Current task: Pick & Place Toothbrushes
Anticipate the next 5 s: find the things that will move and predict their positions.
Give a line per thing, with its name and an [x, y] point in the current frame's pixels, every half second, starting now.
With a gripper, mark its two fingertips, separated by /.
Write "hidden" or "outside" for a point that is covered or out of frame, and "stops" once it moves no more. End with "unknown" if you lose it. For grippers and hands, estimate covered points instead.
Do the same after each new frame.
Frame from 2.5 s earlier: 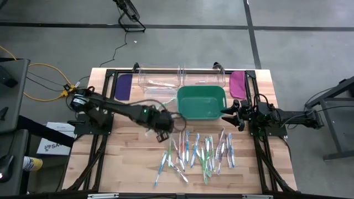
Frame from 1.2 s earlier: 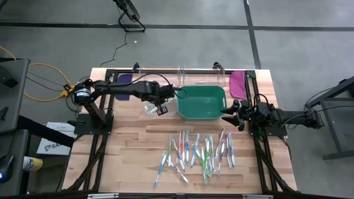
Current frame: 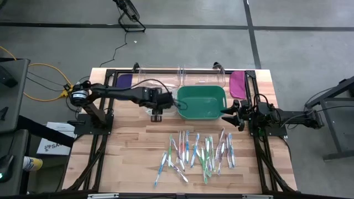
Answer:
blue toothbrush: [160, 169] [160, 169] [160, 169] [160, 169] [160, 169] [159, 169] [157, 166] [152, 167] [156, 156] [173, 138] [184, 128]
robot's left gripper: [161, 104]/[161, 110] [159, 123]/[159, 129] [154, 141]/[156, 145] [159, 160]/[163, 164] [160, 162]/[164, 166] [159, 160]/[163, 164] [158, 161]/[159, 163] [156, 165]/[157, 165] [164, 154]/[164, 155] [182, 141]/[182, 142] [192, 129]/[192, 130]

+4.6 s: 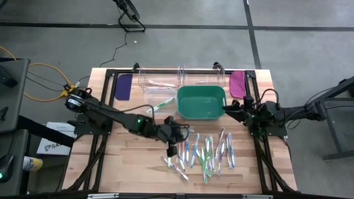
blue toothbrush: [178, 134] [185, 127] [187, 126] [188, 126] [192, 120] [197, 110] [203, 104] [207, 102] stops
robot's left gripper: [185, 138]/[185, 139] [192, 128]/[192, 128] [194, 126]/[194, 127] [194, 127]/[194, 127] [185, 123]/[185, 130] [174, 113]/[176, 121] [166, 112]/[167, 120] [164, 110]/[163, 118] [164, 103]/[162, 110] [163, 105]/[161, 112] [166, 110]/[163, 117]
robot's right gripper: [225, 111]/[222, 107] [213, 117]/[211, 110] [197, 126]/[196, 117] [195, 122]/[195, 122] [197, 116]/[197, 115] [208, 97]/[208, 97] [208, 93]/[209, 93] [205, 93]/[209, 94] [209, 91]/[211, 91] [210, 95]/[211, 94] [210, 97]/[212, 97]

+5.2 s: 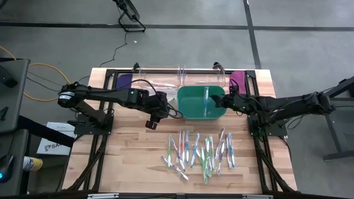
blue toothbrush: [206, 102] [206, 102] [206, 102] [204, 103] [198, 108] stops
robot's left gripper: [166, 110]/[164, 117] [166, 110]/[165, 117] [166, 110]/[165, 117] [166, 110]/[165, 117] [165, 110]/[165, 117] [164, 110]/[165, 117] [162, 122]/[165, 128] [163, 136]/[167, 141] [162, 141]/[167, 144] [167, 147]/[172, 151] [163, 147]/[168, 151]
robot's right gripper: [210, 96]/[212, 96] [205, 101]/[205, 101] [211, 99]/[211, 99] [204, 102]/[205, 102] [198, 105]/[198, 105] [211, 101]/[211, 101] [224, 101]/[224, 101] [224, 104]/[224, 104] [222, 111]/[222, 111] [221, 109]/[221, 109] [219, 109]/[219, 109]

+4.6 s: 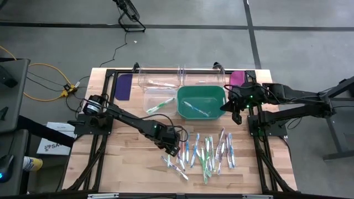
green toothbrush: [169, 151] [169, 149] [166, 143] [161, 134] [157, 120] [158, 110] [160, 99] stops
purple toothbrush: [175, 168] [174, 167] [167, 164] [161, 162] stops
robot's left gripper: [166, 147]/[171, 151] [163, 147]/[168, 151] [161, 147]/[162, 148] [157, 135]/[158, 136] [157, 111]/[157, 111] [161, 96]/[161, 97] [161, 98]/[161, 98] [161, 100]/[161, 100] [158, 98]/[159, 102] stops

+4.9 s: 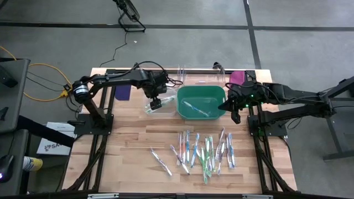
purple toothbrush: [161, 162] [161, 162] [161, 162] [161, 162] [161, 162] [161, 162] [162, 162] [162, 161] [164, 158] [171, 147] [185, 127]
robot's left gripper: [156, 96]/[158, 105] [161, 94]/[162, 103] [164, 103]/[165, 113] [162, 126]/[158, 137] [166, 145]/[159, 153] [164, 156]/[156, 162] [165, 156]/[158, 162] [162, 158]/[159, 160] [161, 156]/[161, 157] [171, 146]/[171, 146] [189, 125]/[189, 125]
robot's right gripper: [218, 108]/[218, 108] [218, 108]/[218, 108] [218, 108]/[218, 108] [218, 108]/[218, 108] [218, 108]/[218, 108] [217, 107]/[217, 107] [217, 107]/[217, 107] [217, 107]/[217, 106] [217, 107]/[217, 106] [216, 106]/[216, 106] [211, 103]/[211, 103]

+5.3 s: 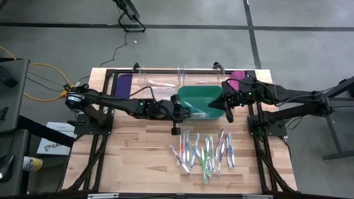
purple toothbrush: [191, 115] [190, 104] [189, 100] [192, 101] [195, 95] [198, 84] [201, 73] [201, 73] [201, 76] [205, 78] [204, 80]
robot's left gripper: [191, 115]/[191, 115] [191, 103]/[191, 103] [189, 99]/[190, 100] [190, 101]/[190, 101] [190, 103]/[190, 104] [187, 101]/[187, 105] [166, 96]/[166, 101] [163, 96]/[163, 101] stops
robot's right gripper: [208, 105]/[208, 105] [208, 106]/[208, 106] [202, 103]/[202, 102] [196, 104]/[196, 95] [193, 104]/[193, 99] [194, 97]/[194, 97] [203, 71]/[203, 70] [205, 66]/[205, 66] [203, 70]/[203, 70] [202, 73]/[206, 73] [206, 67]/[212, 67]

